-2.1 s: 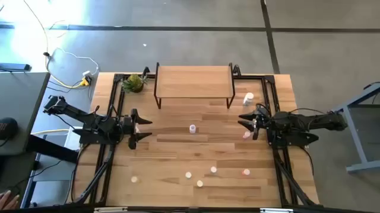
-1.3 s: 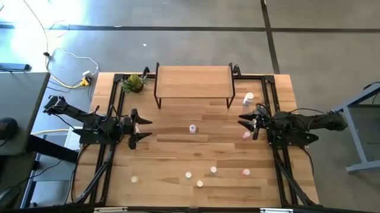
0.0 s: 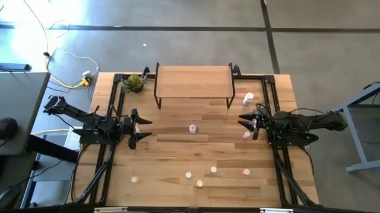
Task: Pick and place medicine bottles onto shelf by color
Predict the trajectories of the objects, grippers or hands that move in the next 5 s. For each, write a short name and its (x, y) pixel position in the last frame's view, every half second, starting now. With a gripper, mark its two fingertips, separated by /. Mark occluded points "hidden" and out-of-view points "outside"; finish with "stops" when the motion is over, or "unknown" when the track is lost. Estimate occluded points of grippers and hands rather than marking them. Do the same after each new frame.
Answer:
robot's left gripper: (153, 124)/(152, 134) (152, 122)/(152, 131) (149, 111)/(149, 116) (141, 99)/(144, 106) (137, 103)/(140, 111) (138, 119)/(141, 129) (132, 124)/(137, 133) (129, 126)/(140, 129) (126, 125)/(136, 128) (127, 127)/(135, 129) (129, 127)/(135, 130)

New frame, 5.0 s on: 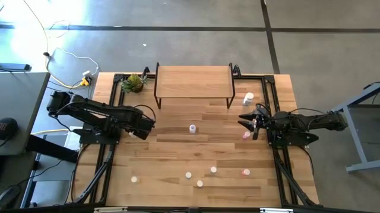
large white medicine bottle: (134, 130) hidden (158, 72) hidden hidden (164, 78) (164, 79) hidden hidden (164, 79) (164, 79)
robot's left gripper: (129, 127)/(135, 130) (146, 112)/(151, 117) (152, 79)/(156, 84) (154, 62)/(159, 67) (158, 71)/(164, 75) (161, 75)/(166, 78) (160, 75)/(168, 79) (159, 73)/(166, 78) (169, 77)/(174, 84) (174, 96)/(177, 103) (175, 103)/(178, 110)
robot's right gripper: (237, 121)/(238, 116) (237, 121)/(238, 116) (237, 121)/(238, 116) (237, 121)/(238, 116) (237, 121)/(238, 116) (237, 121)/(238, 116) (237, 121)/(238, 116) (238, 119)/(238, 116) (239, 117)/(239, 115) (243, 120)/(245, 118) (242, 130)/(246, 130)

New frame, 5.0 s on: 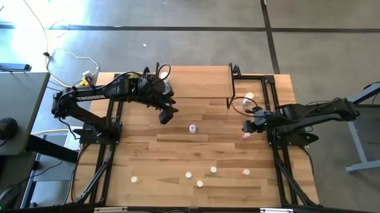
small pink bottle with white cap: (246, 135) (246, 135) (246, 135) (246, 135) (246, 135) hidden hidden (224, 121) (225, 83) hidden hidden
robot's left gripper: (175, 103)/(178, 110) (175, 103)/(178, 110) (175, 103)/(178, 110) (175, 103)/(178, 110) (175, 103)/(178, 110) (175, 103)/(178, 110) (175, 102)/(178, 109) (174, 97)/(178, 104) (173, 94)/(177, 100) stops
robot's right gripper: (242, 130)/(246, 130) (246, 129)/(251, 129) (246, 132)/(252, 132) (244, 134)/(250, 133) (244, 135)/(249, 134) (245, 136)/(249, 136) (237, 136)/(240, 135) (226, 121)/(228, 120) (228, 85)/(230, 82) (234, 70)/(236, 67) (228, 85)/(229, 82)

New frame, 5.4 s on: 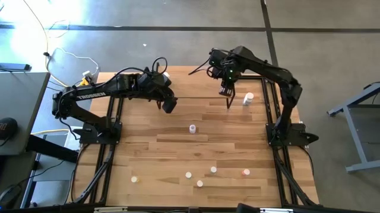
robot's left gripper: (172, 93)/(177, 99) (172, 93)/(177, 99) (173, 97)/(179, 104) (182, 121)/(185, 132) (187, 148)/(185, 159) (191, 163)/(187, 174) (192, 167)/(188, 178) (191, 172)/(188, 182) (191, 174)/(189, 180) (191, 164)/(189, 169) (194, 131)/(194, 136)
robot's right gripper: (226, 87)/(227, 84) (226, 88)/(228, 83) (226, 87)/(228, 81) (227, 80)/(231, 73) (230, 78)/(235, 73) (228, 82)/(233, 78) (227, 82)/(232, 78) (227, 82)/(232, 77) (227, 82)/(232, 77) (229, 78)/(234, 74) (229, 73)/(234, 68)

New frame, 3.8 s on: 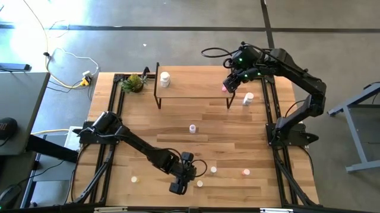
robot's left gripper: (191, 173)/(189, 181) (191, 172)/(189, 176) (193, 147)/(193, 151) (192, 107)/(193, 111) (187, 76)/(188, 81) (178, 63)/(180, 67) (181, 68)/(183, 71) (183, 72)/(184, 75) (183, 74)/(184, 77) (183, 73)/(186, 77) (184, 67)/(188, 74)
robot's right gripper: (227, 82)/(232, 77) (227, 82)/(232, 77) (229, 75)/(235, 70) (228, 71)/(233, 66) (227, 67)/(233, 63) (228, 66)/(235, 63) (228, 65)/(236, 63) (228, 65)/(236, 63) (229, 66)/(236, 63) (229, 66)/(237, 63) (232, 63)/(239, 60)

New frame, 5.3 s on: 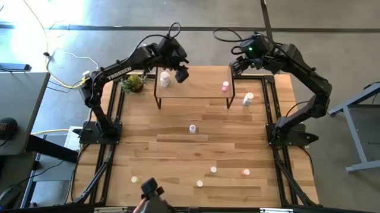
large white medicine bottle: (248, 99) (248, 99) (248, 99) (248, 99) (248, 99) (248, 99) (248, 99) (248, 99) (249, 97) (251, 83) (251, 62)
robot's left gripper: (183, 62)/(187, 69) (179, 67)/(183, 75) (171, 77)/(176, 84) (174, 83)/(178, 91) stops
robot's right gripper: (239, 59)/(246, 55) (256, 63)/(263, 59) (255, 79)/(263, 78) (253, 89)/(260, 90) (248, 92)/(255, 95) (247, 95)/(254, 97) (246, 94)/(254, 96) (247, 96)/(252, 98) (247, 96)/(252, 97) (252, 84)/(257, 86) (253, 60)/(259, 60)

